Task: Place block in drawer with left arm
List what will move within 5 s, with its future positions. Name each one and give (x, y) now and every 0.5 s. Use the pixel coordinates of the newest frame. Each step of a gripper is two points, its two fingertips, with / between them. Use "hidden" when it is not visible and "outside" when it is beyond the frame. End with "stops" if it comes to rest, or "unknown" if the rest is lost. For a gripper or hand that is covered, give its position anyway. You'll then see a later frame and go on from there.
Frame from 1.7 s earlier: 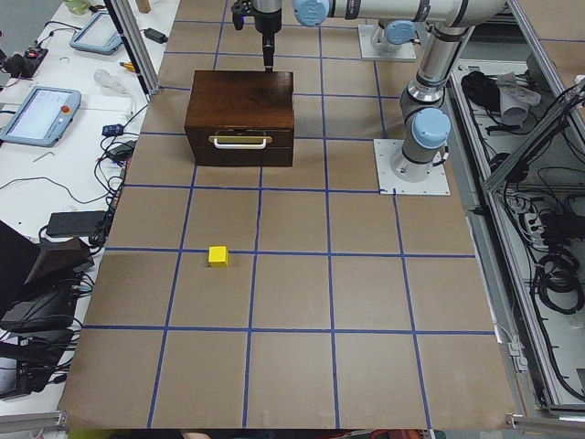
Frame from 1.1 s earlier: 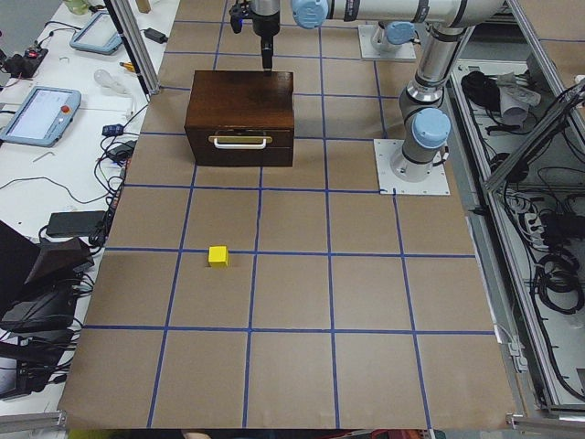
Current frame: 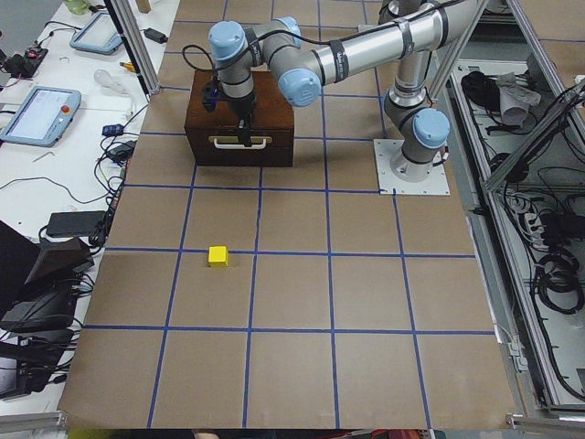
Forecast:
wooden drawer with white handle: (239, 137) (239, 137) (239, 137) (239, 137) (239, 137) (239, 138) (239, 139) (239, 142) (239, 146) (239, 150) (239, 155)
robot's left gripper: (249, 145)/(252, 122) (243, 163)/(246, 139) (240, 166)/(241, 141) (240, 168)/(240, 143) (241, 171)/(241, 146) (241, 172)/(241, 147) (238, 176)/(239, 152) (238, 179)/(239, 155) (238, 187)/(239, 162) (241, 195)/(240, 170) (242, 201)/(240, 175)

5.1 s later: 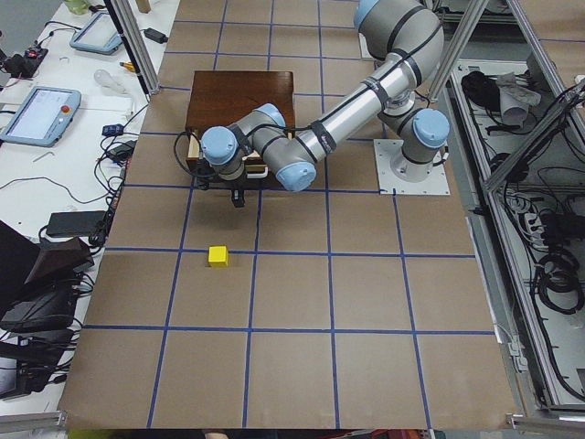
robot's left gripper: (242, 201)/(240, 175) (242, 202)/(240, 176) (242, 202)/(240, 176) (243, 204)/(241, 178) (238, 204)/(240, 176) (236, 219)/(246, 193) (225, 233)/(243, 210) (213, 241)/(239, 226) (206, 245)/(235, 240) (203, 247)/(232, 246) (201, 250)/(229, 249)

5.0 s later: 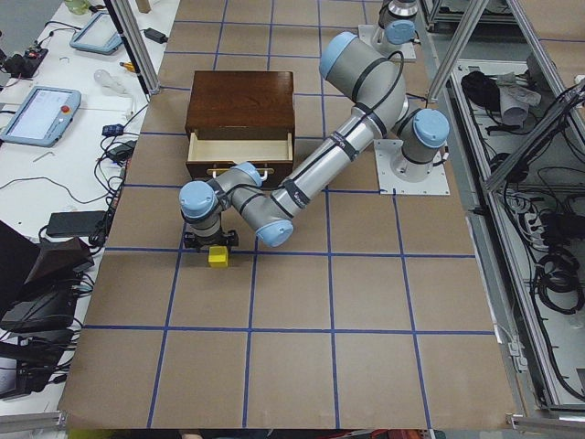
yellow block: (218, 256) (218, 256) (218, 256) (218, 256) (219, 257) (218, 256) (217, 240) (220, 208) (229, 167) (235, 148) (239, 151)
robot's left gripper: (201, 250)/(229, 248) (204, 255)/(232, 253) (208, 258)/(235, 256) (209, 258)/(234, 256) (211, 259)/(232, 258) (213, 259)/(229, 258) (211, 248)/(227, 247) (212, 201)/(229, 201) (222, 158)/(239, 157) (233, 149)/(248, 148) (234, 154)/(250, 154)

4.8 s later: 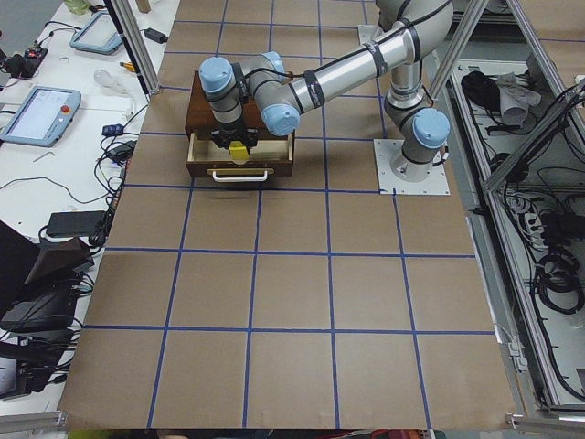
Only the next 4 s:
robot's left gripper: (234, 153)/(249, 152) (236, 155)/(251, 155) (237, 156)/(253, 155) (230, 152)/(256, 150) (227, 136)/(253, 127) (238, 95)/(260, 80) (252, 79)/(266, 62) (262, 71)/(267, 53) (256, 71)/(260, 52)

